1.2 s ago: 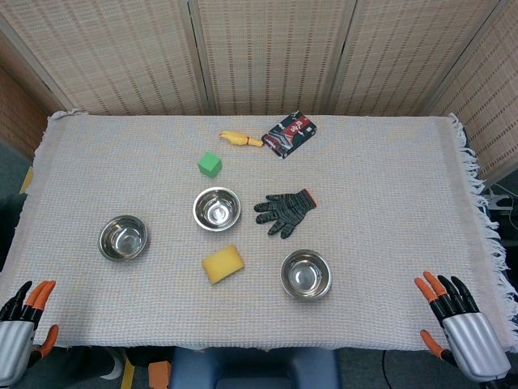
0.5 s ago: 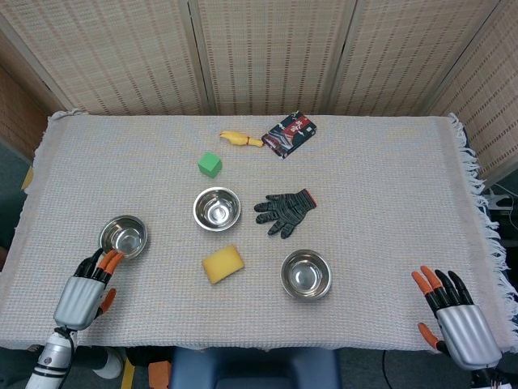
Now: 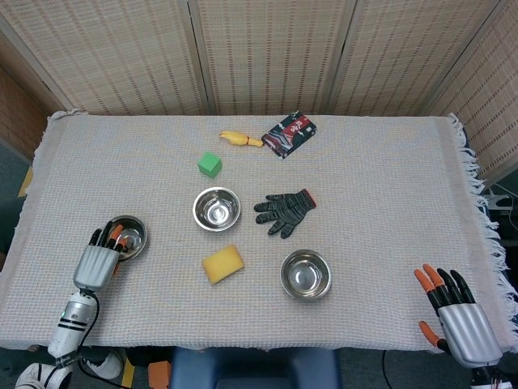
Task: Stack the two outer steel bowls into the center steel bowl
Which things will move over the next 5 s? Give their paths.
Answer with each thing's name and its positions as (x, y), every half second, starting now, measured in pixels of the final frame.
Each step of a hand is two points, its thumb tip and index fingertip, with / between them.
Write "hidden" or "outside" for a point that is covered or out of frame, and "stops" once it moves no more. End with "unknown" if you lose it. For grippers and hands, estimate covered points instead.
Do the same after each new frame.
steel bowl: (123, 238) (144, 228) (197, 210) (217, 206) (219, 211) stops
steel bowl: (306, 275) (306, 275) (306, 275) (306, 275) (306, 275) (300, 271) (294, 267) (294, 266) (291, 250) (254, 218) (225, 208)
left robot hand: (119, 263)/(125, 240) (138, 252)/(142, 237) (188, 234)/(193, 218) (207, 227)/(215, 208) (177, 250)/(191, 223) (136, 274)/(148, 244) (119, 276)/(130, 245) (111, 272)/(121, 240) (100, 266)/(108, 234) (77, 261)/(83, 227) (60, 258)/(65, 222)
right robot hand: (421, 323)/(415, 271) (420, 323)/(414, 272) (429, 320)/(426, 267) (432, 320)/(431, 266) (403, 325)/(392, 275) (356, 318)/(340, 281) (333, 305)/(319, 278) (321, 295)/(310, 272) (299, 274)/(294, 257) (262, 243)/(257, 225) (228, 231)/(220, 213)

